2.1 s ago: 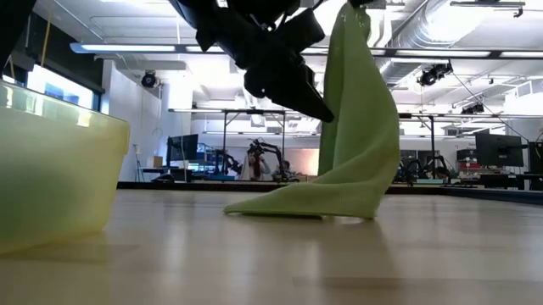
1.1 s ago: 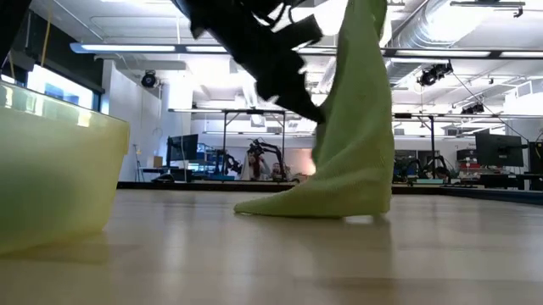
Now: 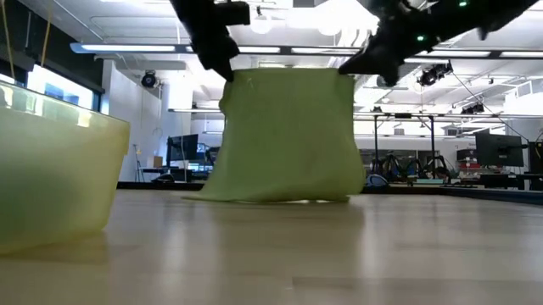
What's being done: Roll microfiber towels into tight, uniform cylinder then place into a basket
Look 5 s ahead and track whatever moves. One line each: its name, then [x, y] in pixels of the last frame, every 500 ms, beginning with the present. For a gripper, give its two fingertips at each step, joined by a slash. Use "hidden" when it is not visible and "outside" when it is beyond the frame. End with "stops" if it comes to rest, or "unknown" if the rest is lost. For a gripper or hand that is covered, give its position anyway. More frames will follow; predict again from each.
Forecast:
green microfiber towel: [287, 138] [290, 146] [294, 154] [296, 161] [290, 163] [278, 163] [280, 180] [278, 191] [277, 194] [271, 190] [271, 190]
robot's left gripper: [232, 80]/[232, 80] [230, 54]/[230, 54] [224, 117]/[224, 117] [218, 135]/[218, 135] [207, 101]/[207, 101] [193, 110]/[193, 110] [205, 163]/[205, 163] [214, 168]/[214, 168] [212, 181]/[212, 181] [218, 169]/[218, 169] [228, 170]/[228, 170]
robot's right gripper: [339, 69]/[339, 69] [328, 41]/[328, 41] [354, 107]/[354, 107] [371, 115]/[371, 115] [364, 133]/[364, 133] [378, 144]/[378, 144] [363, 170]/[363, 170] [347, 174]/[347, 174] [349, 189]/[349, 189] [344, 181]/[344, 181] [344, 181]/[344, 181]

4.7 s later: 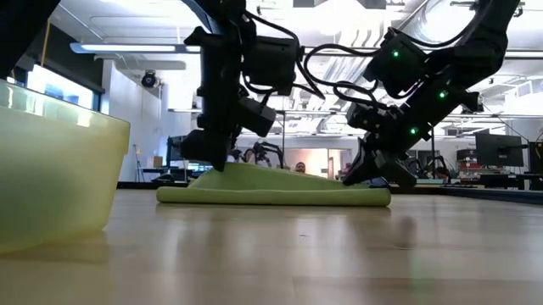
green microfiber towel: [271, 189] [271, 191] [271, 191] [275, 193] [281, 194] [283, 195] [283, 195] [282, 197] [287, 201] [301, 201] [309, 201]
robot's left gripper: [219, 169]/[219, 169] [228, 169]/[228, 169] [226, 173]/[226, 173] [225, 170]/[224, 173] [213, 186]/[213, 189] [278, 183]/[281, 182] [234, 171]/[232, 175] [211, 204]/[209, 206] [279, 196]/[283, 191] [261, 172]/[258, 167] [233, 210]/[230, 211]
robot's right gripper: [344, 181]/[344, 181] [343, 181]/[343, 181] [345, 179]/[344, 167] [347, 188]/[348, 186] [363, 197]/[364, 192] [331, 154]/[335, 150] [335, 186]/[343, 187] [341, 200]/[348, 197] [326, 184]/[330, 177] [324, 149]/[328, 152] [335, 196]/[339, 198]

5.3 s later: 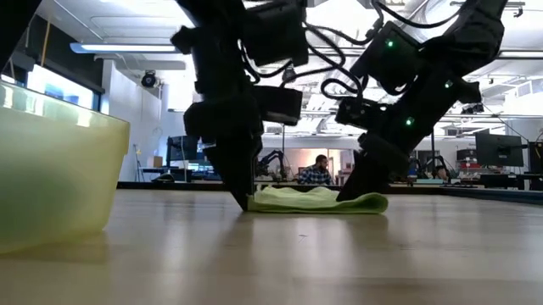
robot's left gripper: [246, 212]/[244, 214] [248, 187]/[243, 190] [257, 182]/[238, 193] [254, 208]/[238, 221] [250, 219]/[243, 225] [254, 218]/[252, 220] [252, 169]/[250, 172] [272, 144]/[270, 146] [281, 152]/[283, 157] [298, 178]/[301, 183] [293, 208]/[297, 215]
robot's right gripper: [338, 200]/[340, 197] [367, 164]/[359, 163] [402, 205]/[379, 194] [397, 202]/[371, 187] [383, 221]/[361, 205] [377, 217]/[376, 216] [376, 202]/[376, 202] [349, 183]/[349, 183] [360, 195]/[360, 195] [364, 199]/[364, 199] [368, 202]/[369, 202]

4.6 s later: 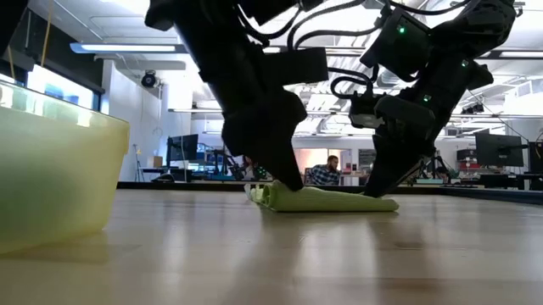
green microfiber towel: [321, 200] [324, 200] [327, 199] [325, 200] [322, 201] [330, 200] [338, 199] [339, 198] [337, 199] stops
robot's left gripper: [296, 181]/[300, 187] [293, 209]/[296, 216] [290, 216]/[294, 222] [290, 216]/[293, 223] [292, 215]/[295, 221] [297, 202]/[301, 207] [286, 161]/[289, 163] [310, 154]/[312, 161] [302, 181]/[311, 198] [298, 200]/[303, 207] [304, 200]/[304, 200]
robot's right gripper: [366, 200]/[366, 200] [370, 201]/[370, 201] [408, 160]/[392, 162] [389, 211]/[364, 196] [385, 214]/[366, 201] [386, 216]/[378, 211] [398, 218]/[397, 218] [386, 199]/[386, 199] [381, 198]/[381, 198] [386, 200]/[386, 200] [398, 200]/[398, 200]

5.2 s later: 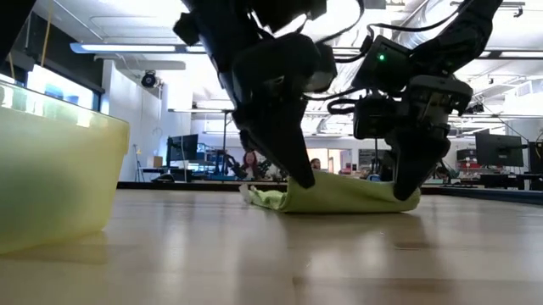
green microfiber towel: [336, 194] [339, 200] [335, 200] [333, 200] [333, 200] [332, 200] [330, 199] [326, 197] [322, 194] [316, 195] [307, 198]
robot's left gripper: [308, 186]/[308, 186] [313, 200]/[313, 200] [288, 218]/[288, 218] [286, 219]/[286, 219] [287, 219]/[287, 219] [288, 216]/[289, 216] [291, 213]/[291, 213] [286, 185]/[289, 178] [310, 146]/[308, 138] [308, 174]/[314, 175] [277, 209]/[280, 209]
robot's right gripper: [400, 200]/[400, 200] [412, 201]/[412, 201] [412, 186]/[391, 191] [411, 153]/[389, 148] [422, 180]/[382, 167] [413, 197]/[389, 186] [404, 210]/[389, 203] [400, 205]/[399, 205] [394, 203]/[394, 203] [388, 203]/[388, 203] [382, 198]/[382, 198]

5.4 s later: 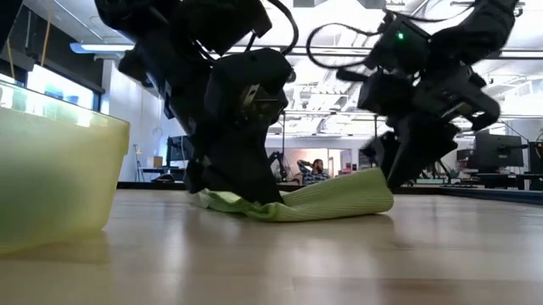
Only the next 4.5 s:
robot's left gripper: [273, 219]/[273, 219] [254, 230]/[254, 230] [255, 230]/[255, 230] [260, 229]/[260, 228] [260, 182]/[261, 180] [264, 115]/[264, 112] [271, 123]/[272, 117] [265, 154]/[264, 168] [258, 195]/[260, 207] [258, 211]/[258, 211]
robot's right gripper: [387, 188]/[378, 193] [407, 145]/[382, 139] [390, 206]/[356, 190] [379, 226]/[350, 214] [360, 233]/[356, 231] [380, 206]/[380, 207] [361, 199]/[361, 200] [331, 196]/[331, 197] [333, 197]/[333, 198] [337, 188]/[336, 196]

